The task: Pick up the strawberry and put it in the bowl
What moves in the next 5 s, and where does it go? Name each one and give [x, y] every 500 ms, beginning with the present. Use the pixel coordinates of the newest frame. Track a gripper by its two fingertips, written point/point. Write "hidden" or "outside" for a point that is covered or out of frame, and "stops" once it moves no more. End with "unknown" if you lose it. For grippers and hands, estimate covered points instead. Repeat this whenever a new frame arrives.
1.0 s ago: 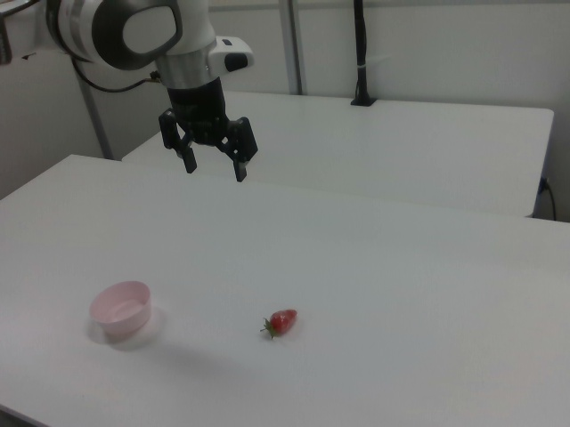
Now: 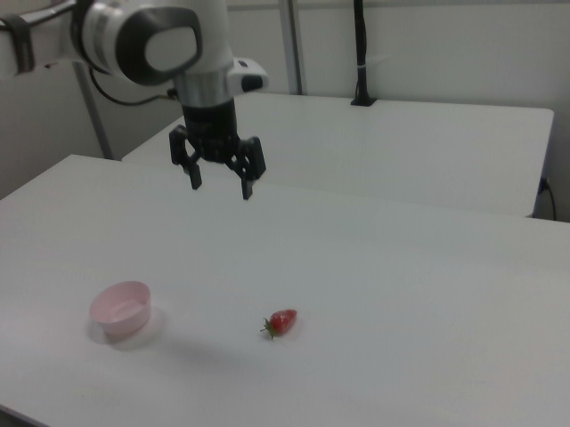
red strawberry: [281, 322] [279, 322] [277, 321] [274, 321] [257, 308] [220, 275] [185, 252] [160, 275] [135, 298] [126, 307] [126, 307]
black robot gripper: [196, 188]/[247, 197] [220, 236]/[263, 245] [244, 283]/[279, 293] [260, 314]/[286, 323] [248, 306]/[268, 312] [211, 272]/[231, 278] [176, 246]/[198, 251] [152, 246]/[183, 251] [127, 246]/[168, 252] [142, 221]/[187, 228] [164, 197]/[209, 206]

